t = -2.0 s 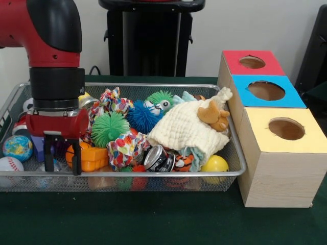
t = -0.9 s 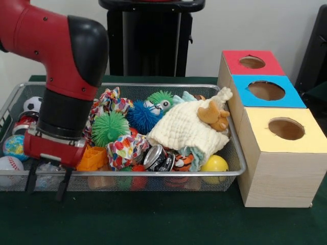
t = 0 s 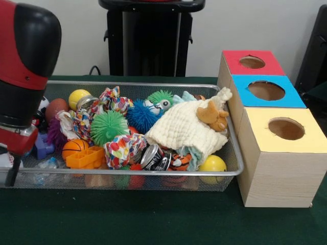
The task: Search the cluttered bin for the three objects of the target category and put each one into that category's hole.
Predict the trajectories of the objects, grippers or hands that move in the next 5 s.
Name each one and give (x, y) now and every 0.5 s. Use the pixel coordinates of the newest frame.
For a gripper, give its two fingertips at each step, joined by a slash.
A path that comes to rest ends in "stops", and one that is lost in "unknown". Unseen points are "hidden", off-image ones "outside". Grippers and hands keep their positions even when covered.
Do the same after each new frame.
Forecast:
gripper: (1, 186)/outside outside outside (14, 143)/outside (35, 144)/(17, 139) (41, 142)/(24, 137) (43, 146)/(25, 141) (39, 163)/(22, 159) (56, 170)/(39, 166) (60, 169)/(44, 166) (60, 170)/(43, 167)

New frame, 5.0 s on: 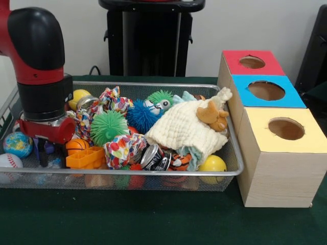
crushed clear plastic bottle: (52, 171) (52, 172) (52, 173) (52, 173) (52, 173) (52, 173) (51, 173) (50, 173) (50, 172) (48, 169) (43, 162)
gripper: (59, 171)/(43, 167) (60, 173)/(43, 169) (58, 174)/(40, 171) (57, 175)/(38, 171) (57, 175)/(38, 171) (57, 174)/(39, 170) (58, 173)/(39, 169) (44, 169)/(43, 169) (45, 169)/(45, 169) (44, 165)/(43, 165) (36, 159)/(36, 159)

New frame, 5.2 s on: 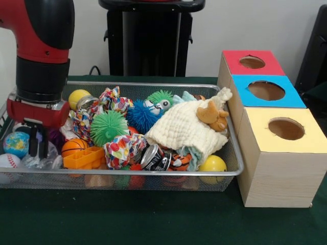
crushed clear plastic bottle: (41, 158) (35, 150) (43, 165) stops
gripper: (34, 157)/(33, 156) (24, 148)/(24, 148) (12, 138)/(12, 138) (20, 128)/(20, 128) (36, 126)/(25, 124) (45, 126)/(25, 122) (48, 142)/(28, 138) (58, 151)/(38, 148) (59, 152)/(40, 149) (53, 156)/(32, 152) (49, 159)/(28, 155)

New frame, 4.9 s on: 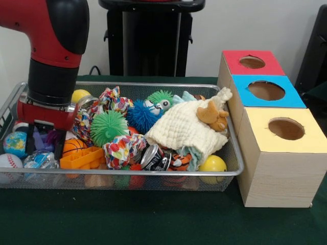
small orange basketball: (75, 152) (73, 152) (73, 152) (73, 152) (73, 152) (72, 153) (71, 153) (66, 152) (64, 152) (64, 153) (69, 157)
orange toy block: (82, 160) (82, 160) (82, 160) (82, 160) (86, 160) (92, 161) stops
gripper: (50, 158)/(29, 155) (46, 159)/(25, 155) (38, 156)/(16, 152) (38, 156)/(17, 152) (59, 158)/(37, 155) (75, 162)/(54, 159) (74, 167)/(54, 164) (67, 168)/(48, 165) (59, 168)/(40, 164) (46, 165)/(26, 160) (38, 167)/(17, 163)

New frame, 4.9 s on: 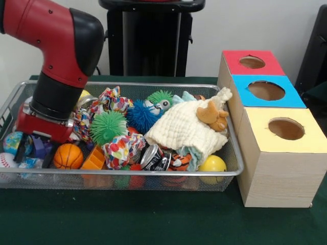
crushed clear plastic bottle: (39, 170) (40, 170) (42, 168) (46, 167) (47, 168) (47, 169) (44, 170) stops
small orange basketball: (68, 157) (71, 156) (72, 155) (75, 153) stops
gripper: (37, 167)/(17, 163) (39, 168)/(18, 164) (41, 172)/(20, 168) (48, 176)/(28, 173) (51, 179)/(31, 176) (49, 181)/(29, 178) (45, 187)/(25, 184) (44, 187)/(44, 187) (44, 187)/(44, 187) (45, 187)/(26, 184) (45, 187)/(26, 184)

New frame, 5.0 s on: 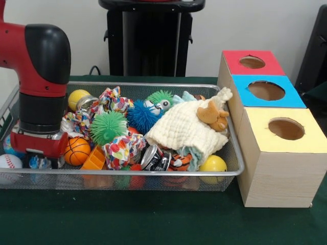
crushed clear plastic bottle: (44, 169) (45, 169) (50, 166) (51, 164) (46, 167) (44, 166) (43, 164) (42, 163) (42, 160) (43, 153) (43, 153)
white baseball: (8, 168) (8, 168) (8, 168) (8, 168) (8, 168) (8, 167) (8, 165) (8, 164) (10, 162) (8, 168) (8, 168)
crushed red soda can: hidden (29, 120) (29, 120) (29, 120) (29, 120) (28, 119) (25, 117) (25, 116) stops
purple toy block: hidden hidden (42, 145) (42, 145) hidden hidden hidden hidden hidden (45, 134) (45, 134)
gripper: (45, 187)/(26, 184) (47, 186)/(27, 183) (59, 182)/(39, 178) (61, 178)/(42, 175) (56, 180)/(36, 176) (44, 179)/(24, 174) (41, 177)/(21, 172) (41, 177)/(21, 172) (44, 171)/(25, 165) (50, 158)/(32, 152) (50, 157)/(32, 151)

